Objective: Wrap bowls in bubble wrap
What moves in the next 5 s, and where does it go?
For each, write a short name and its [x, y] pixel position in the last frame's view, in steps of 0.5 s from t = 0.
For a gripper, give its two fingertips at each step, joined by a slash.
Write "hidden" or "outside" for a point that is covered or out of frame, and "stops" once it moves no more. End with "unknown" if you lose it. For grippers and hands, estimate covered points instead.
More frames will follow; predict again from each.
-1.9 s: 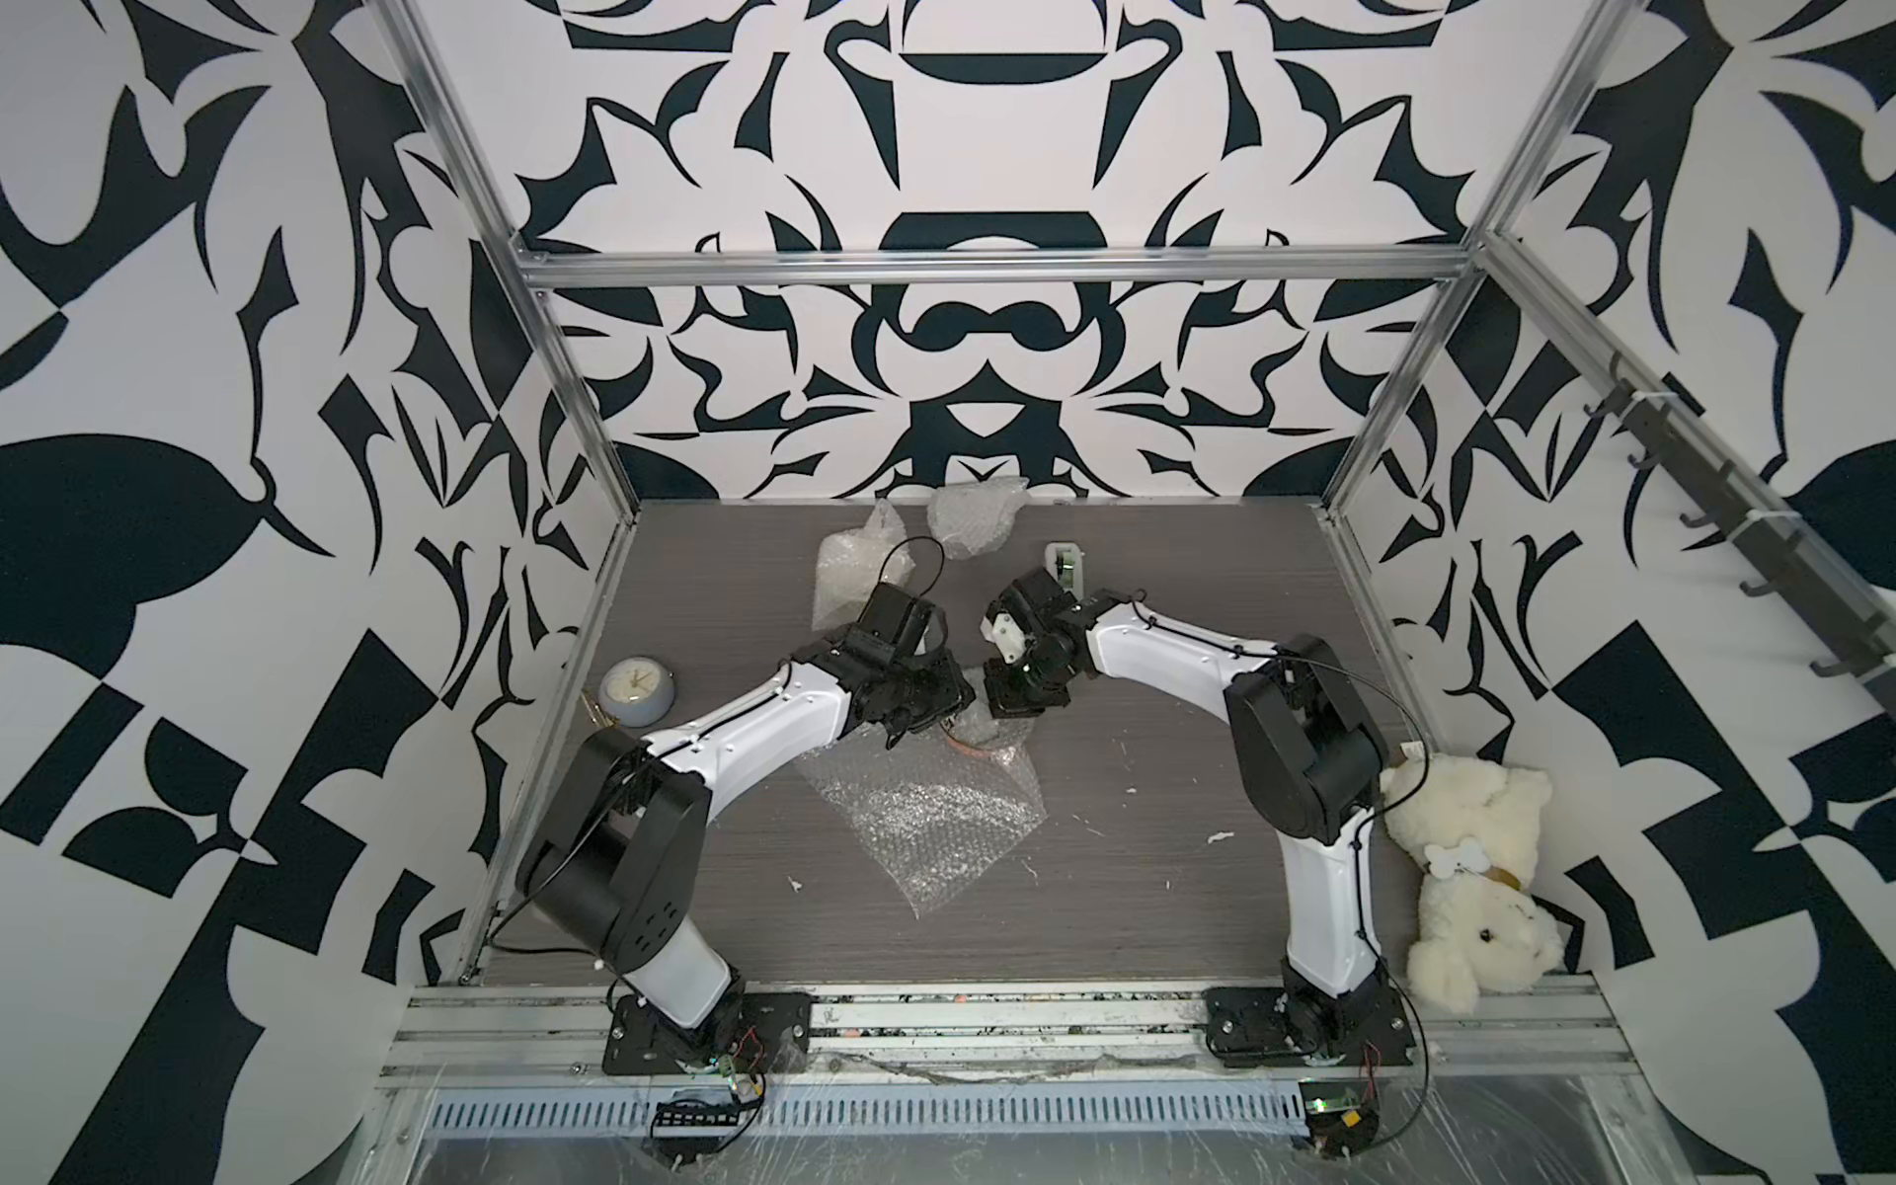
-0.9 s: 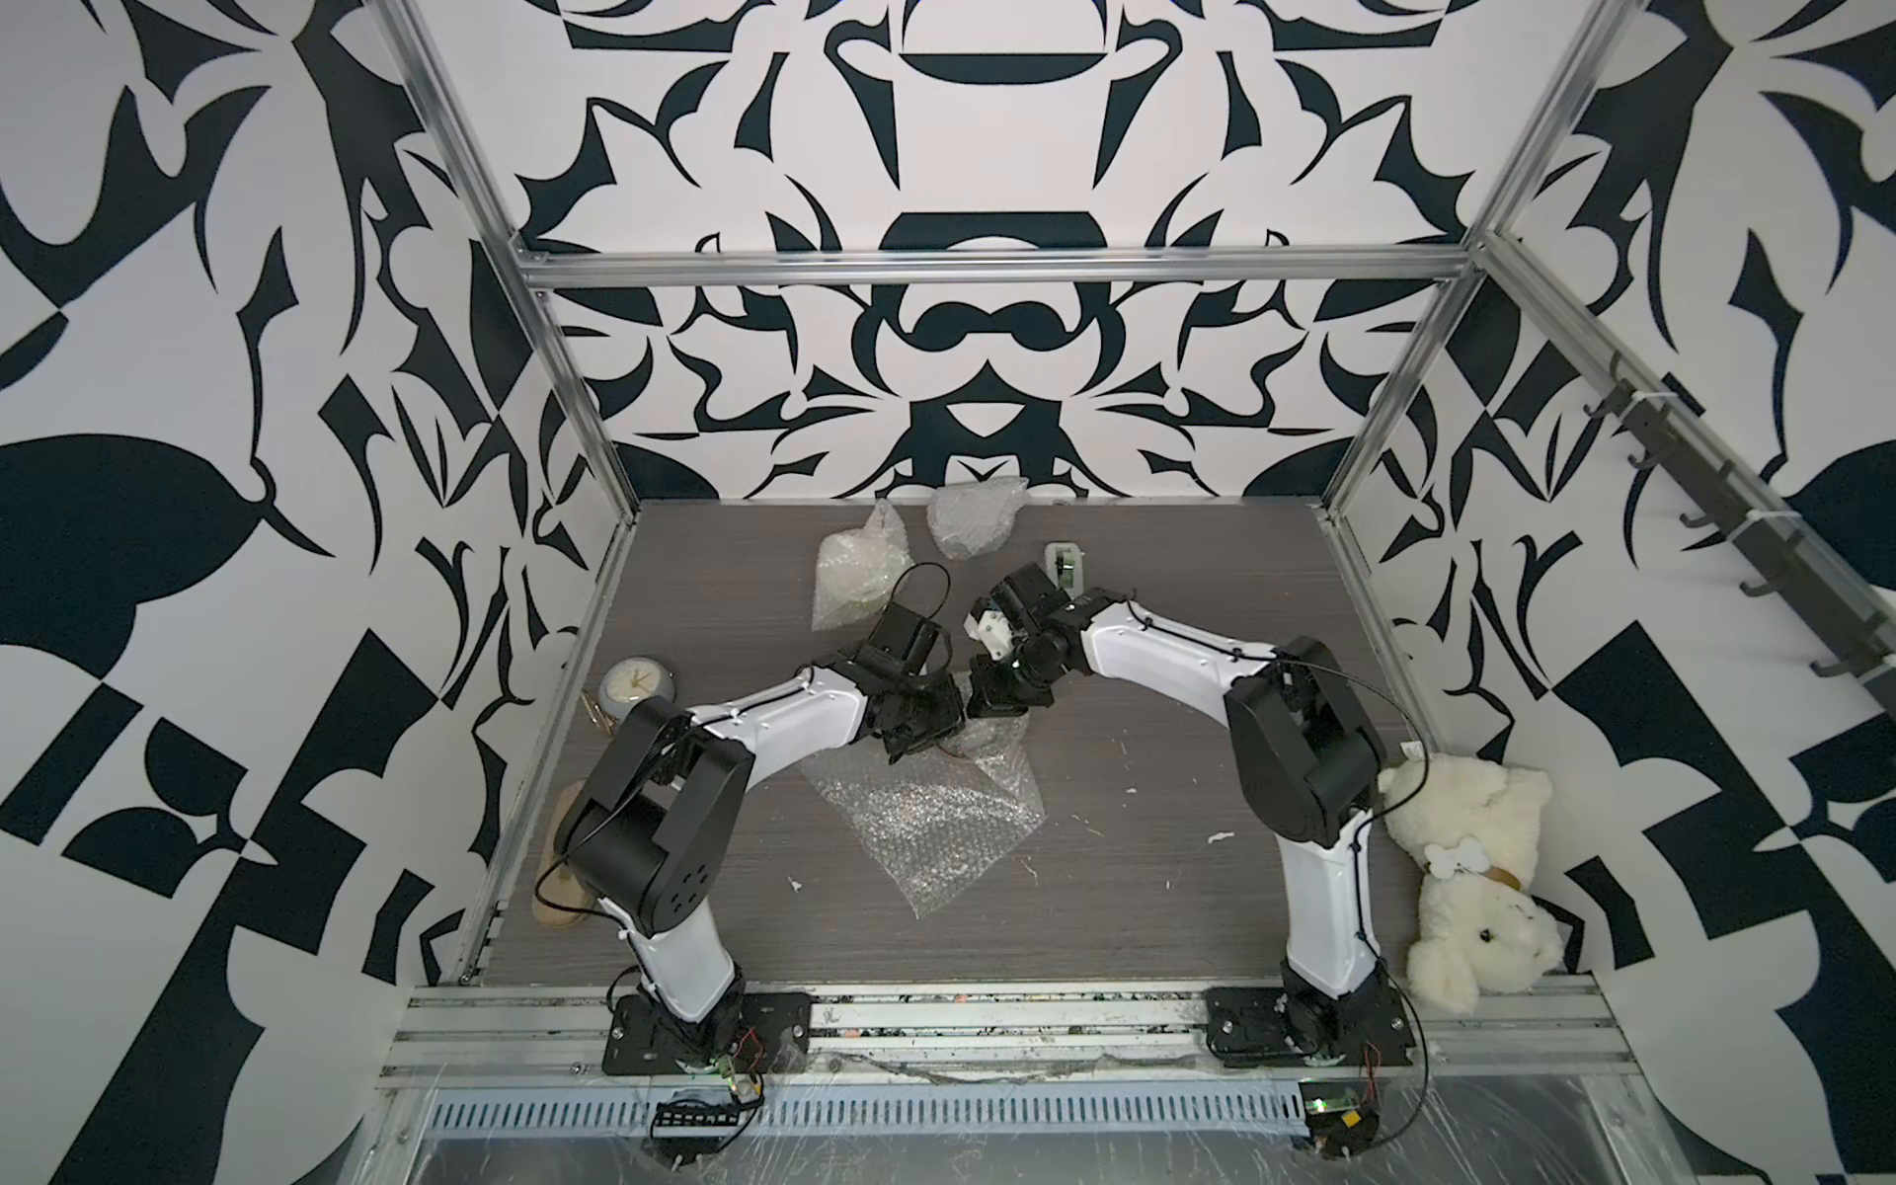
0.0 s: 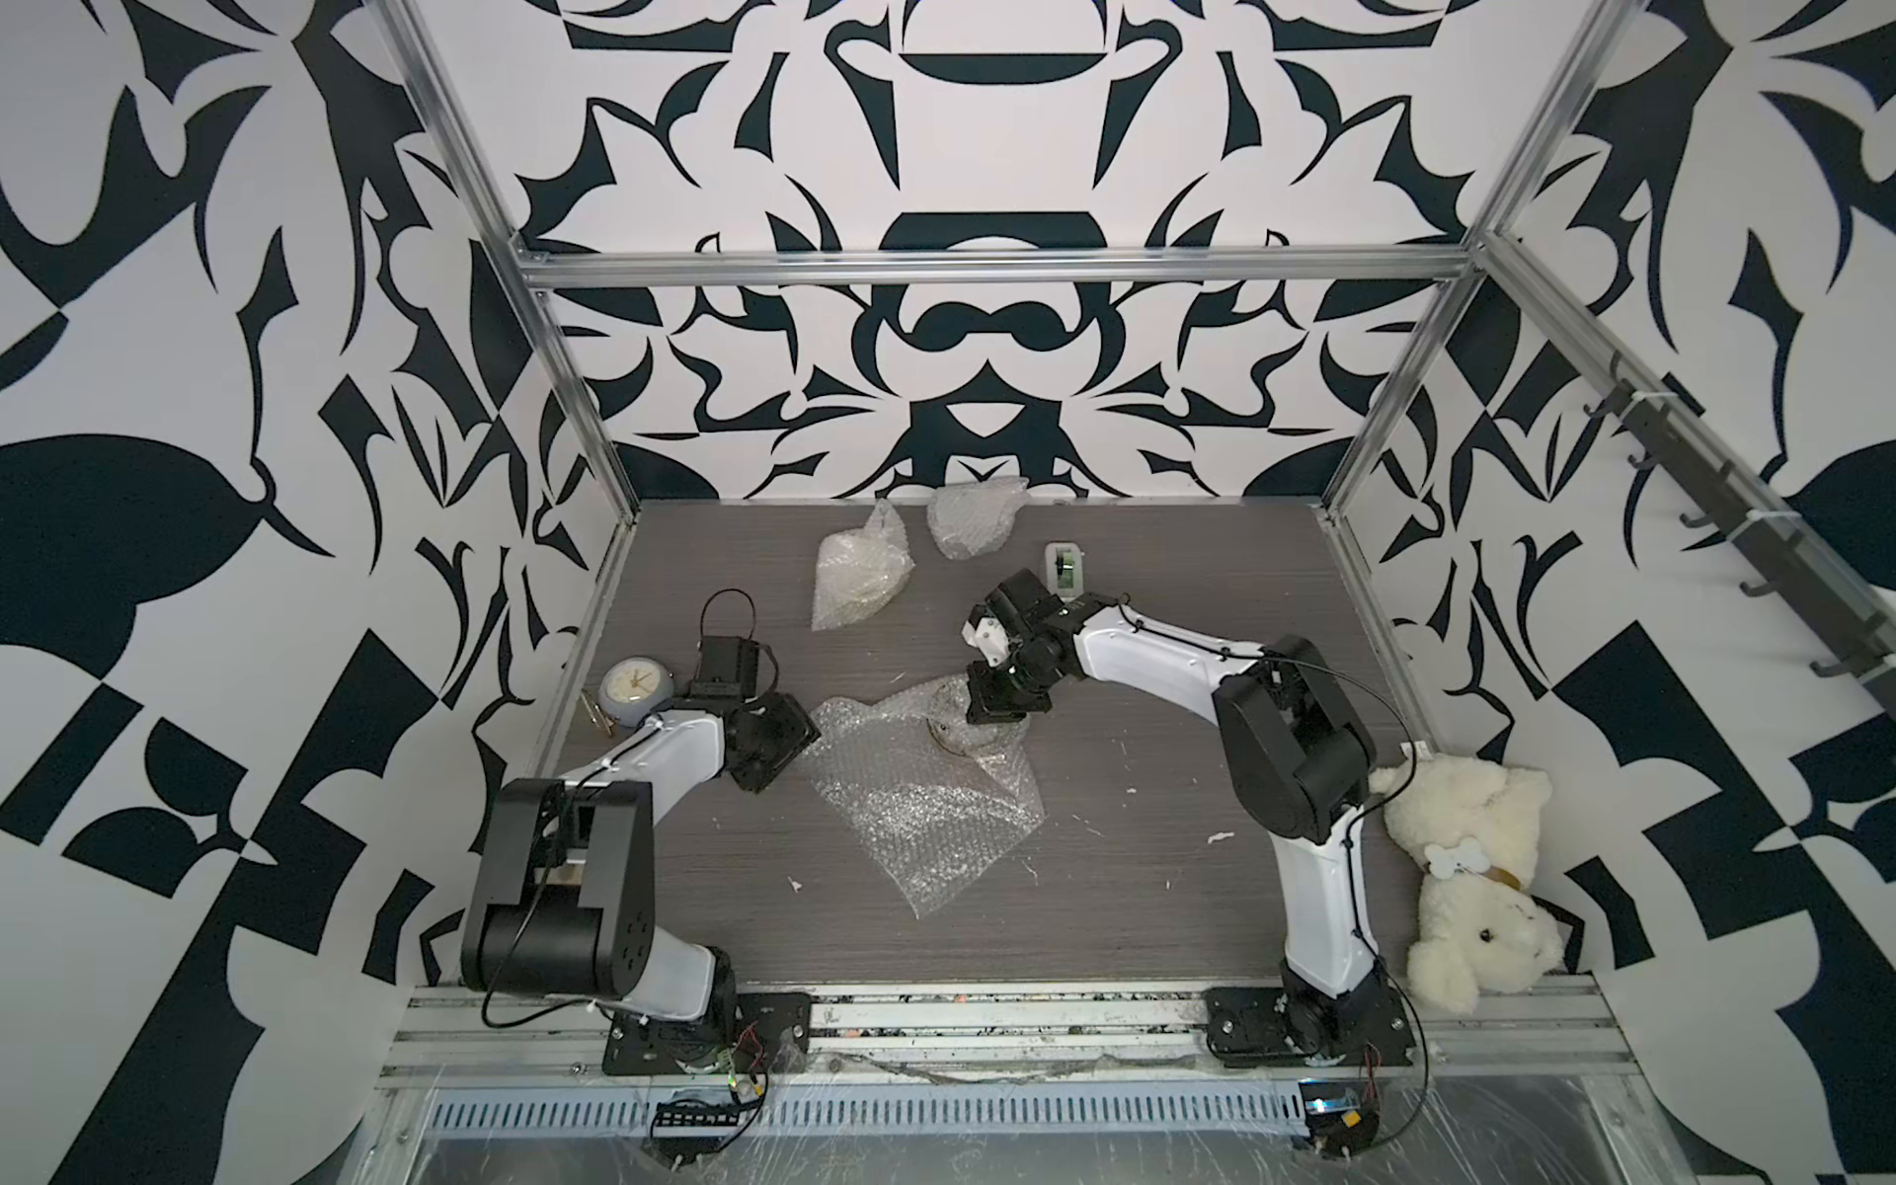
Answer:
clear bubble wrap sheet: [930, 788] [933, 788] [953, 781] [960, 797] [960, 797] [960, 796] [960, 794] [969, 786] [980, 774] stops
left gripper: [818, 726]/[803, 744] [821, 717]/[815, 729] [912, 670]/[909, 679] [960, 705]/[954, 714] [980, 710]/[974, 719] [988, 714]/[981, 723] [993, 718]/[985, 727] [986, 716]/[976, 729] [966, 706]/[953, 725] [931, 688]/[917, 711] [944, 694]/[932, 718]

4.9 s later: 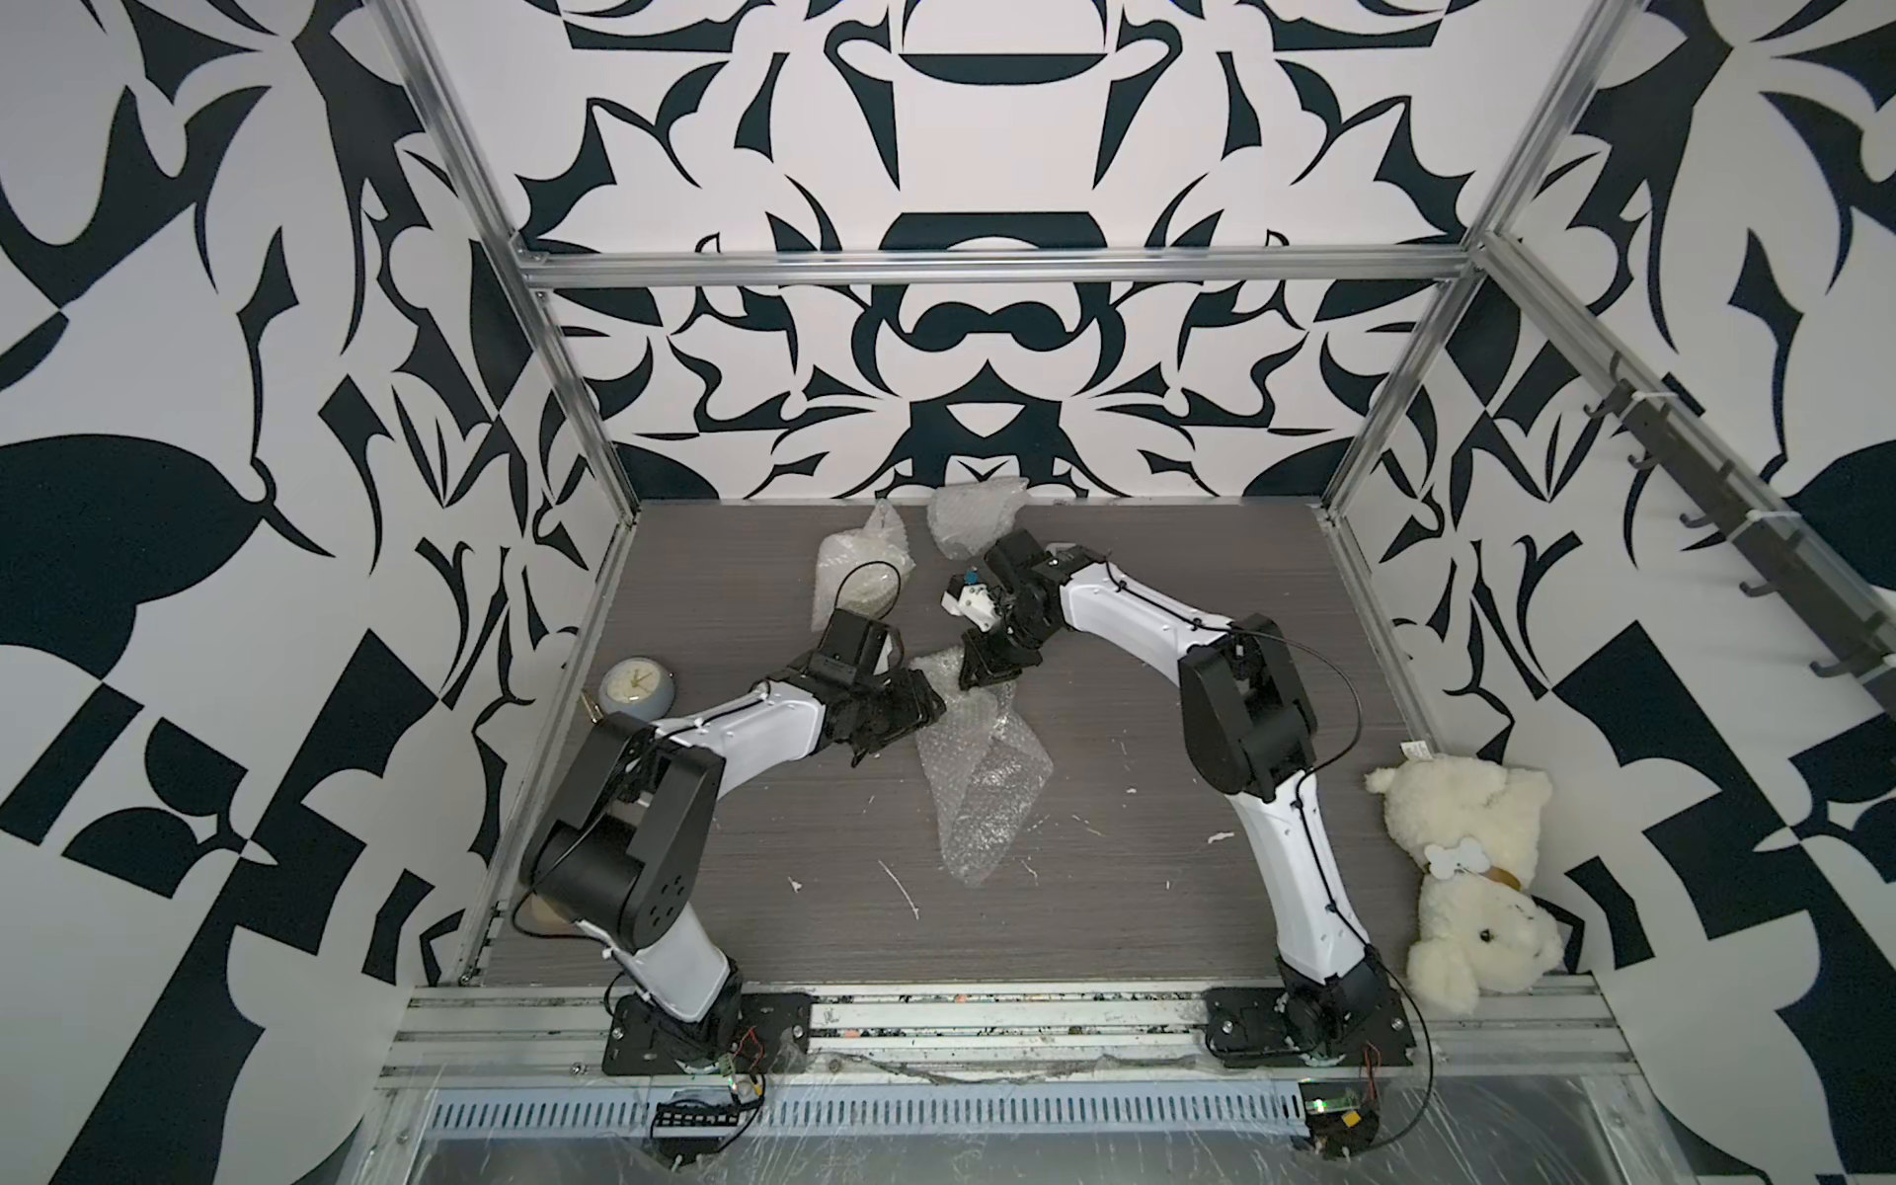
clear bubble wrap sheet: [981, 764] [981, 758] [981, 750] [977, 740] [975, 720] [982, 706] [989, 692] [995, 678] stops
right gripper: [960, 681]/[972, 687] [957, 678]/[969, 684] [992, 705]/[1007, 711] [966, 862]/[984, 872] [936, 862]/[954, 880] [946, 804]/[963, 819] [956, 746]/[972, 757] [966, 687]/[981, 696] [966, 675]/[978, 681] stops

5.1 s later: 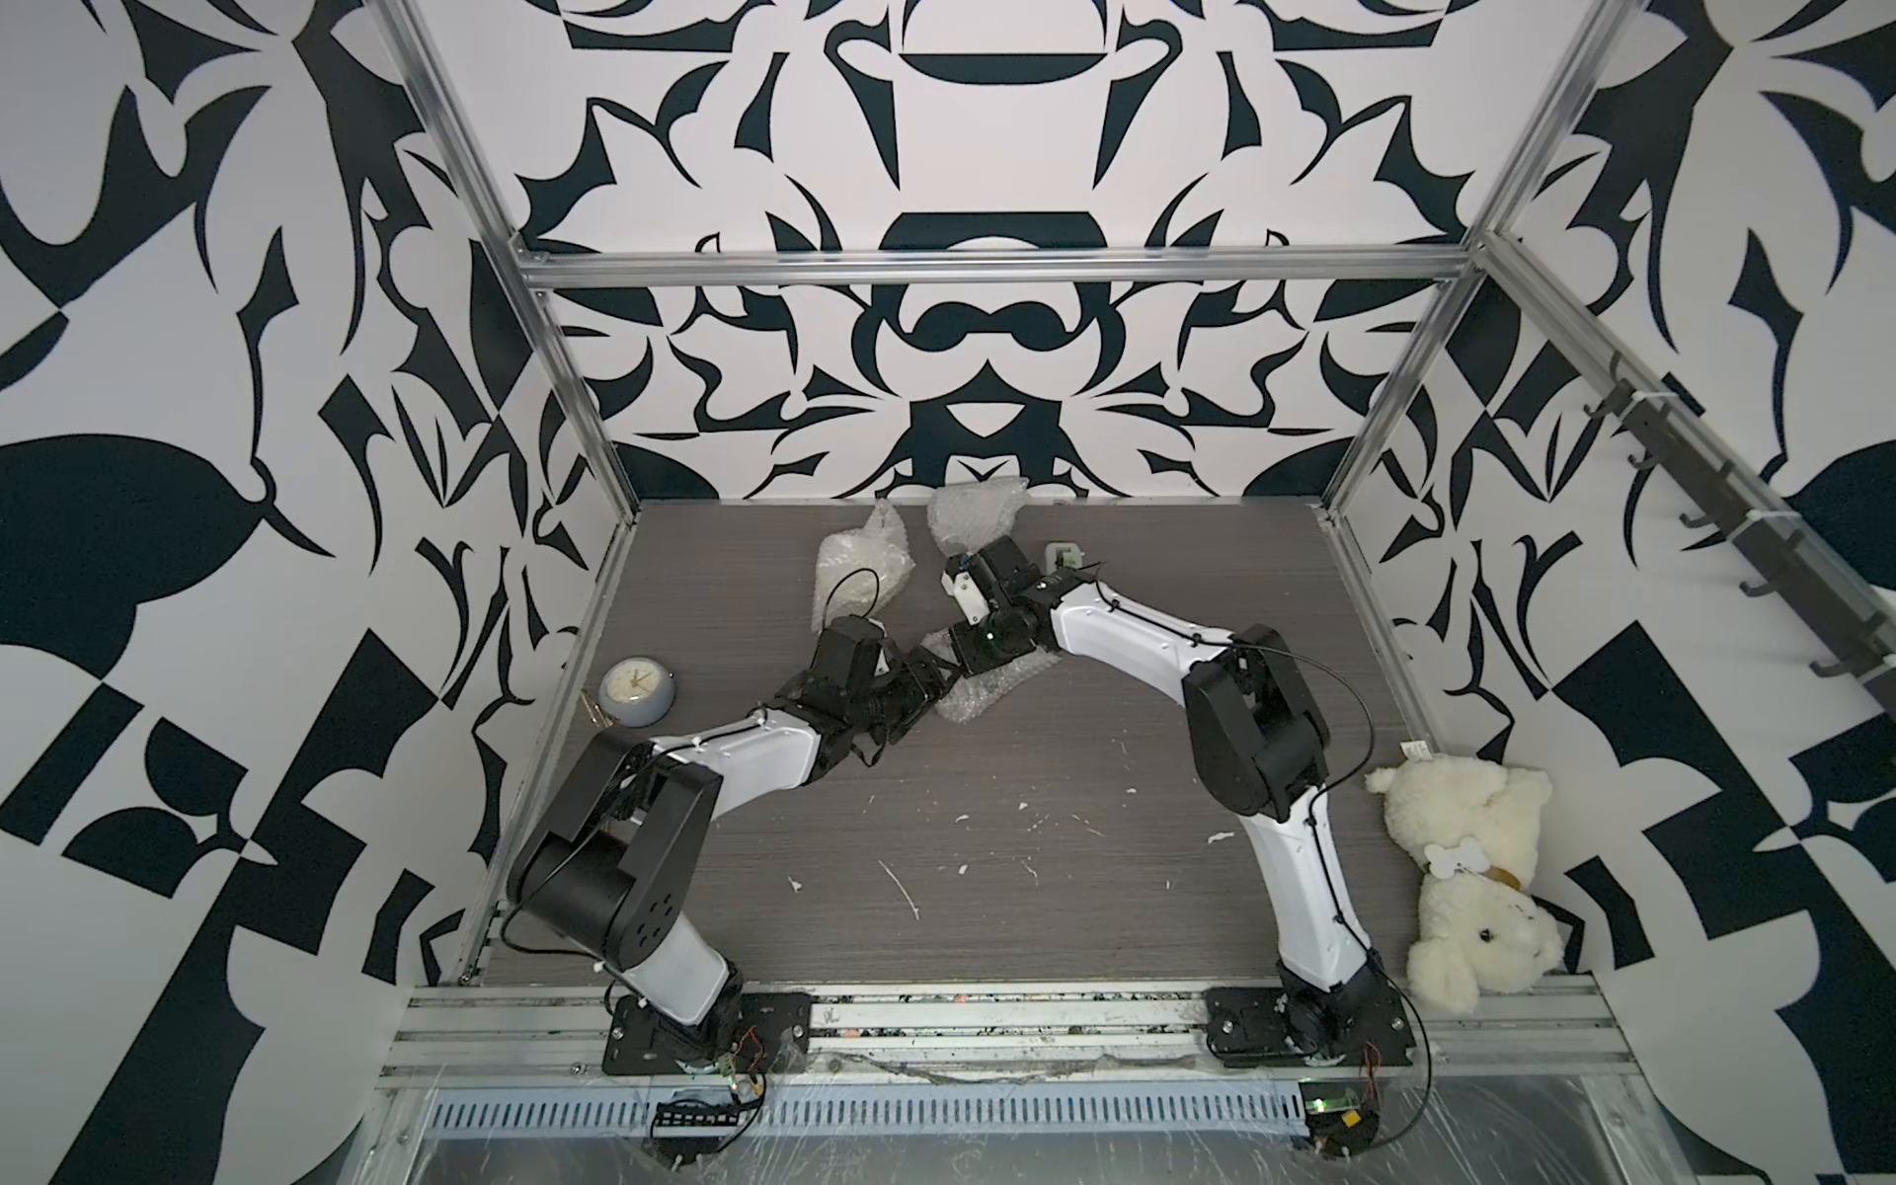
right gripper: [960, 670]/[972, 675] [960, 674]/[972, 680] [965, 689]/[976, 695] [984, 670]/[995, 676] [984, 657]/[995, 663] [989, 656]/[1001, 662] [991, 660]/[1003, 666] [991, 657]/[1003, 664] [999, 633]/[1010, 642] stops

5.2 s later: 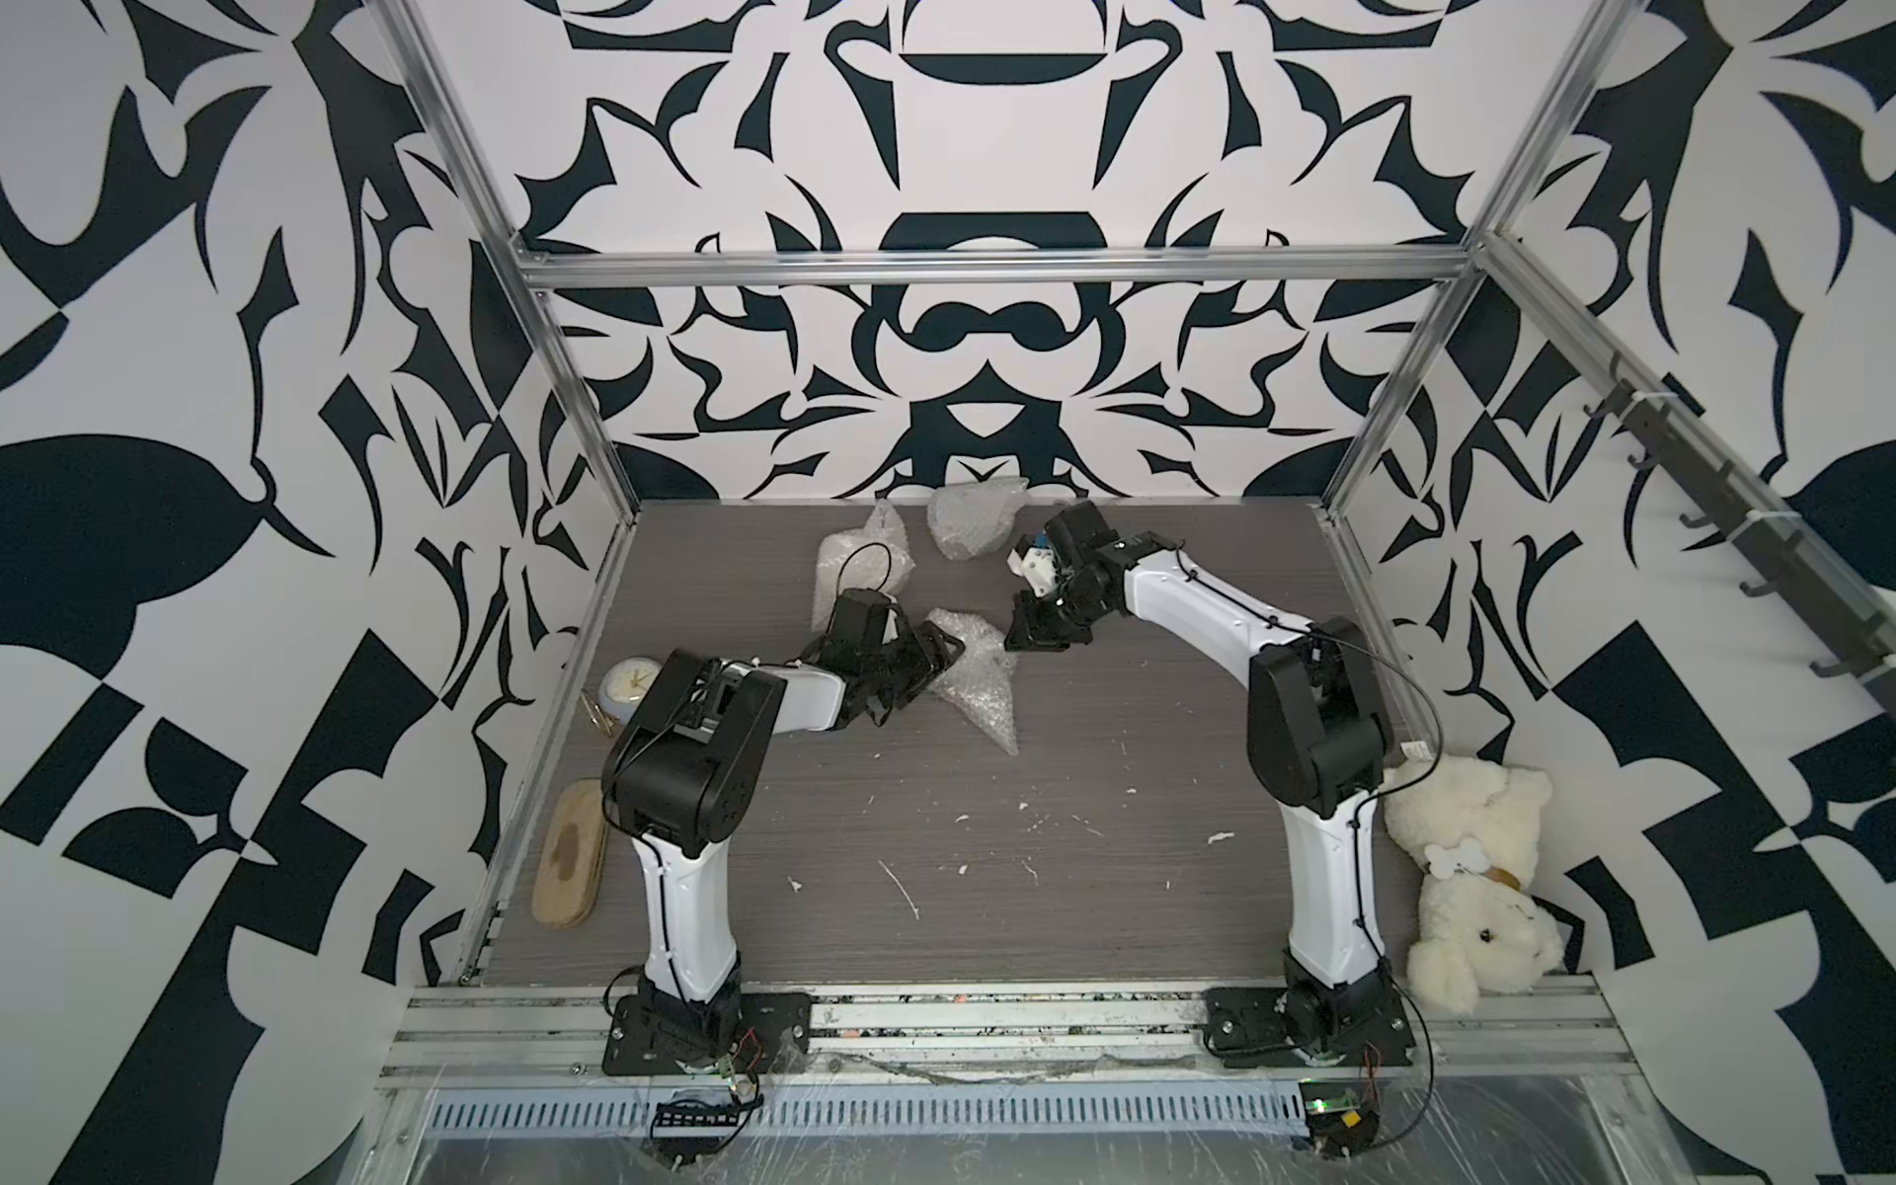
left gripper: [960, 640]/[933, 675] [967, 634]/[942, 666] [970, 627]/[947, 654] [963, 613]/[942, 637] [960, 637]/[933, 667] stops
right gripper: [1004, 643]/[1016, 652] [996, 627]/[1009, 633] [980, 634]/[993, 640] [995, 655]/[1007, 661] [984, 655]/[995, 664] [975, 652]/[986, 661] [1042, 619]/[1052, 628] [1074, 602]/[1082, 611] [1064, 589]/[1071, 598] stops

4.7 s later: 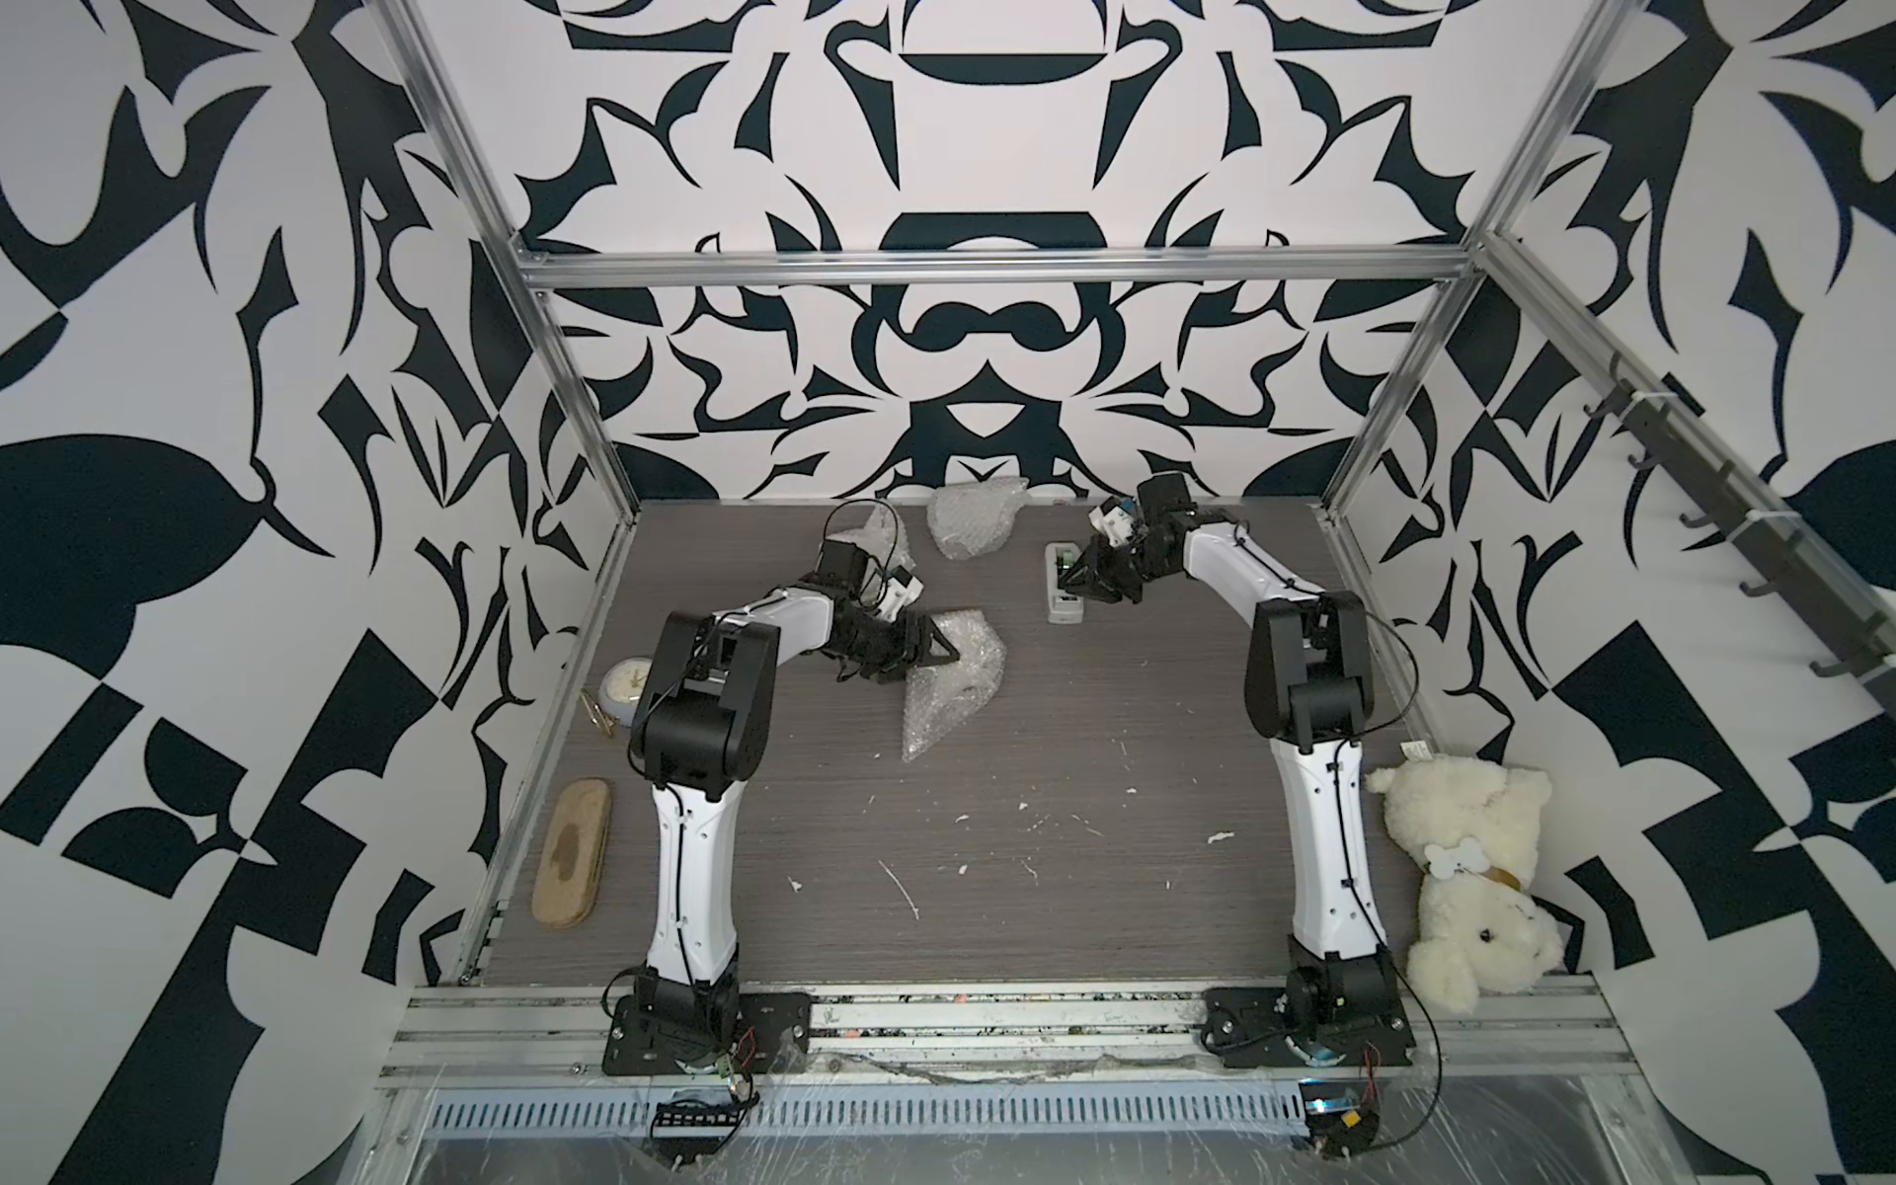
left gripper: [954, 649]/[945, 664] [954, 649]/[945, 664] [957, 649]/[948, 664] [958, 649]/[949, 664] [961, 649]/[952, 664] [965, 649]/[956, 664] [970, 649]/[961, 666] [986, 655]/[978, 670] [991, 657]/[982, 672] [992, 658]/[984, 672] [990, 637]/[984, 655]
right gripper: [1061, 587]/[1066, 595] [1061, 587]/[1066, 592] [1068, 581]/[1072, 587] [1058, 632]/[1062, 638] [1071, 651]/[1075, 656] [1082, 642]/[1085, 647] [1060, 623]/[1063, 629] [992, 664]/[998, 670] [1007, 683]/[1013, 686] stops

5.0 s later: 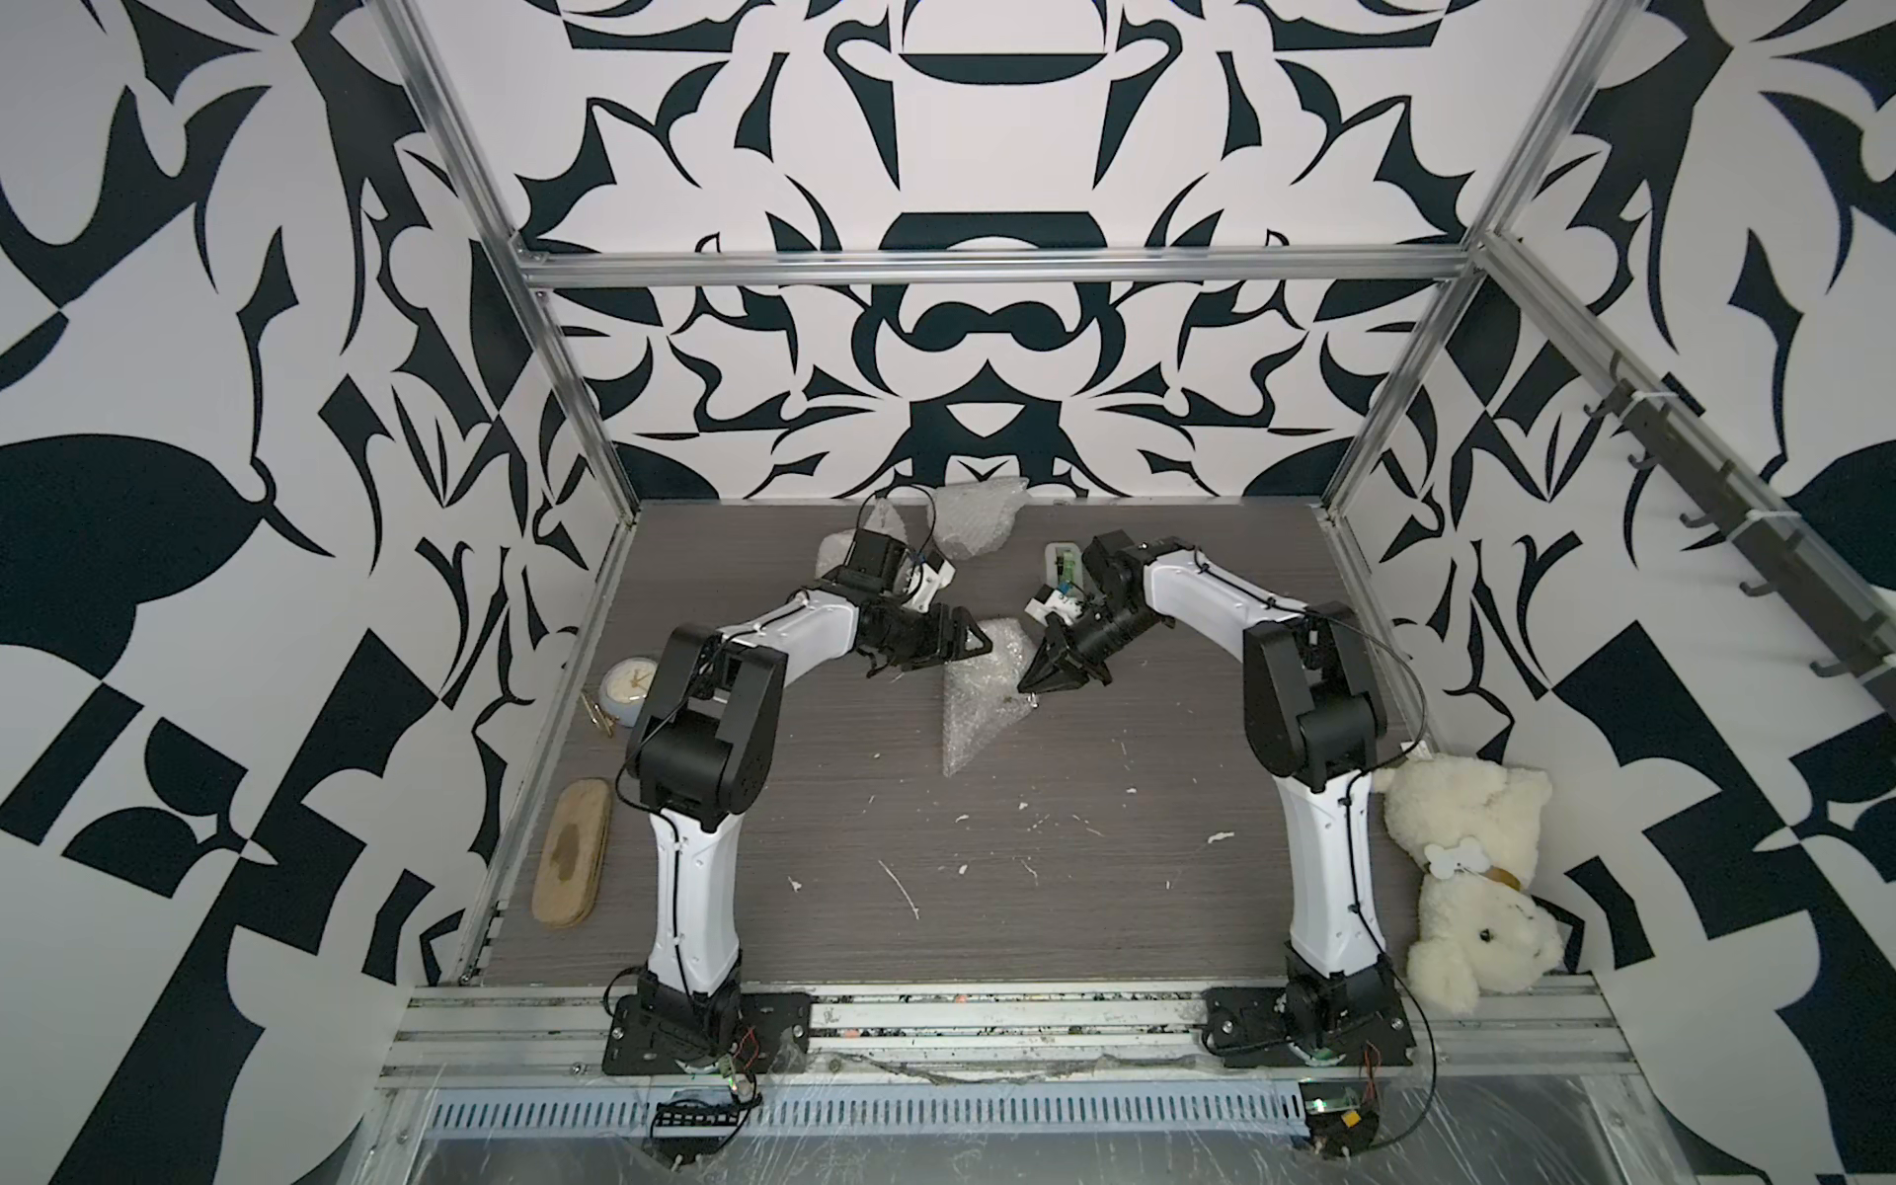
left gripper: [990, 637]/[984, 655] [978, 604]/[966, 622] [1022, 652]/[1010, 667] [1022, 670]/[1010, 684] [1019, 670]/[1007, 684] [1016, 667]/[1004, 681] [1016, 667]/[1004, 681] [1017, 666]/[1005, 681] [1020, 665]/[1008, 680] [1023, 660]/[1011, 675] [1025, 641]/[1013, 658]
right gripper: [1016, 687]/[1022, 690] [1016, 684]/[1022, 690] [1016, 684]/[1022, 690] [1019, 684]/[1028, 690] [1019, 687]/[1042, 696] [1030, 681]/[1048, 693] [1031, 657]/[1052, 666] [1009, 659]/[1029, 667] [1018, 680]/[1037, 687] [1029, 691]/[1047, 697] [1050, 666]/[1071, 672]

